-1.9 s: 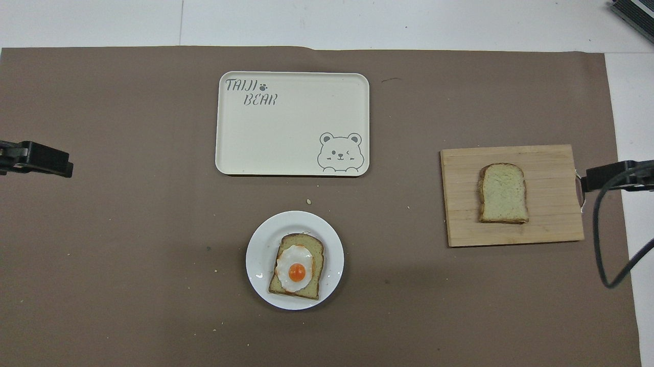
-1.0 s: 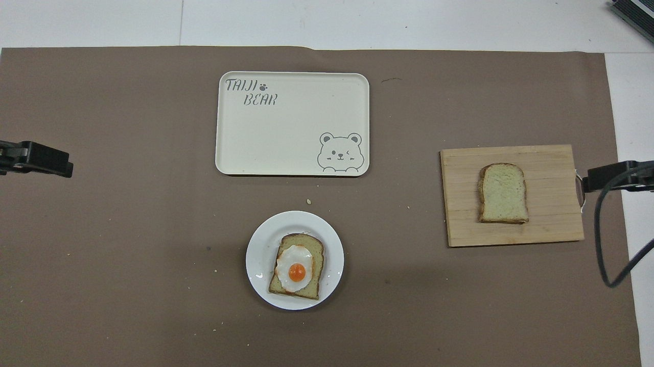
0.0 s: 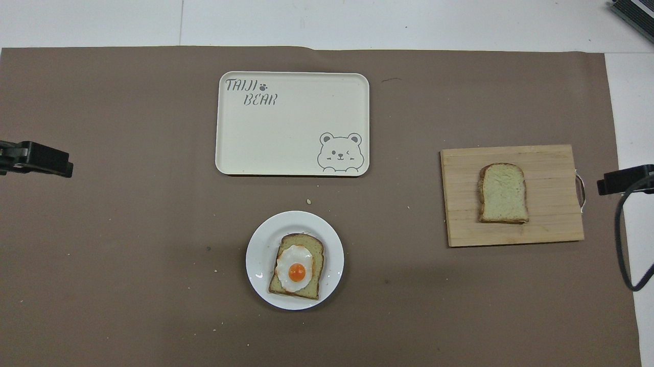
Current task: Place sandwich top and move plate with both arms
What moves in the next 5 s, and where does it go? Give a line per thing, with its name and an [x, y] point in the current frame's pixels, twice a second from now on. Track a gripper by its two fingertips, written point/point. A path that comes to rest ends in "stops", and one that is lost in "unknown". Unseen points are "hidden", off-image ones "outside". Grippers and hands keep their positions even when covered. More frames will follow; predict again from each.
robot's left gripper: [64, 170]/[2, 168] [64, 170]/[2, 168] [64, 170]/[2, 168] [64, 170]/[2, 168] [64, 170]/[2, 168] [65, 170]/[3, 168] [65, 176]/[3, 174] [66, 176]/[4, 174] [71, 177]/[10, 175] [76, 178]/[17, 176] [118, 196]/[73, 193]
robot's right gripper: outside/[604, 187] outside/[609, 186] [641, 172]/[586, 177] [604, 167]/[555, 172] [574, 154]/[530, 158] [568, 145]/[526, 150] [552, 151]/[514, 158] [550, 169]/[516, 173] [545, 182]/[513, 183] [536, 186]/[509, 185] [524, 188]/[510, 187]

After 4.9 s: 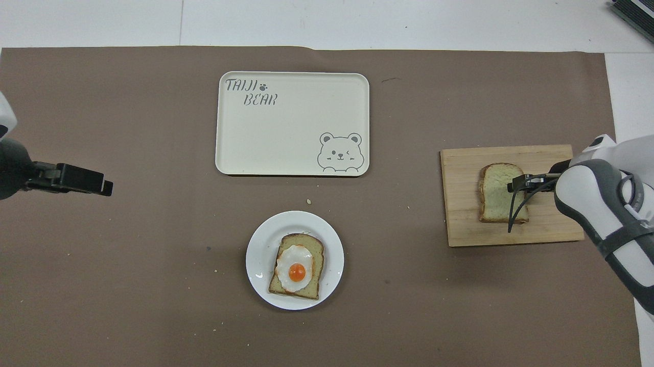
plain bread slice: [503, 193] [504, 193] [505, 188] [501, 185] [466, 187] [397, 205] [334, 224] [294, 243] [291, 257] stops
robot's left gripper: [105, 188]/[56, 186] [158, 209]/[122, 204] [155, 207]/[120, 203] stops
robot's right gripper: [528, 188]/[510, 187] [520, 187]/[513, 187] [520, 183]/[517, 183] [520, 179]/[517, 179] [480, 178]/[476, 178] [411, 197]/[408, 197] [351, 215]/[347, 216] [312, 235]/[308, 235] [308, 250]/[304, 250] [315, 249]/[303, 250] [339, 224]/[301, 225]

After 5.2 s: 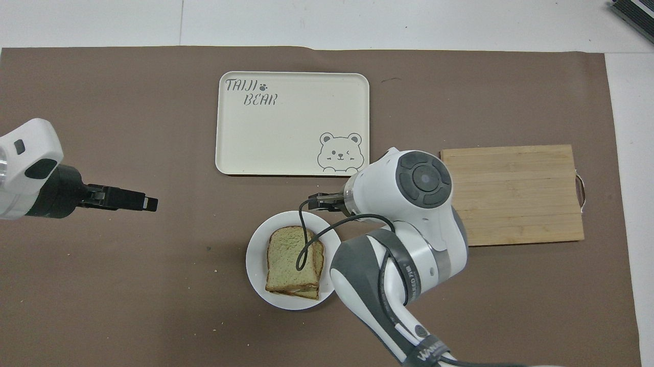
plain bread slice: [291, 260] [291, 260] [291, 260] [291, 260] [291, 260] [294, 260] [297, 260] [289, 243] [280, 199] [282, 153] [283, 128]
round white plate: [295, 260] [295, 260] [295, 260] [295, 260] [295, 260] [298, 261] [300, 261] [291, 244] [282, 201] [284, 156] [284, 132]
bread slice with fried egg: [297, 267] [297, 267] [297, 267] [297, 267] [297, 267] [300, 268] [302, 268] [294, 252] [286, 207] [287, 162] [287, 137]
robot's left gripper: [152, 204]/[117, 201] [167, 208]/[134, 205] [205, 225]/[181, 219] [250, 243]/[227, 240] [261, 254]/[243, 252] [261, 261]/[251, 259] [261, 261]/[259, 260] [251, 244]/[250, 244] [240, 207]/[239, 208] [241, 149]/[241, 150] [246, 138]/[245, 138]
robot's right gripper: [356, 208]/[317, 208] [414, 177]/[374, 176] [471, 164]/[428, 162] [551, 174]/[502, 172] [603, 199]/[549, 197] outside/[595, 201] outside/[635, 213] outside/[622, 196] stops

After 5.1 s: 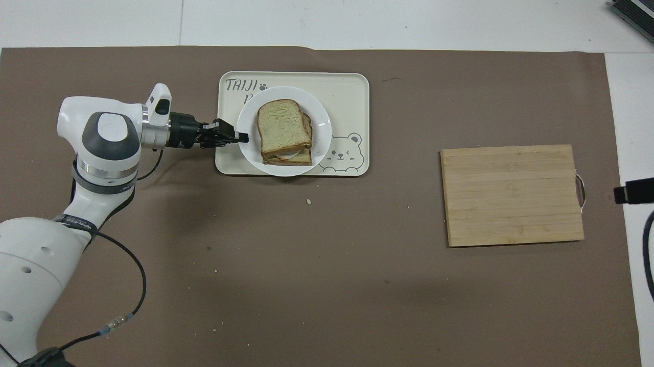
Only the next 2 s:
robot's left gripper: [246, 137]/[245, 137] [234, 119]/[222, 129] [191, 115]/[160, 123] [111, 124]/[64, 126] [62, 161]/[3, 163]

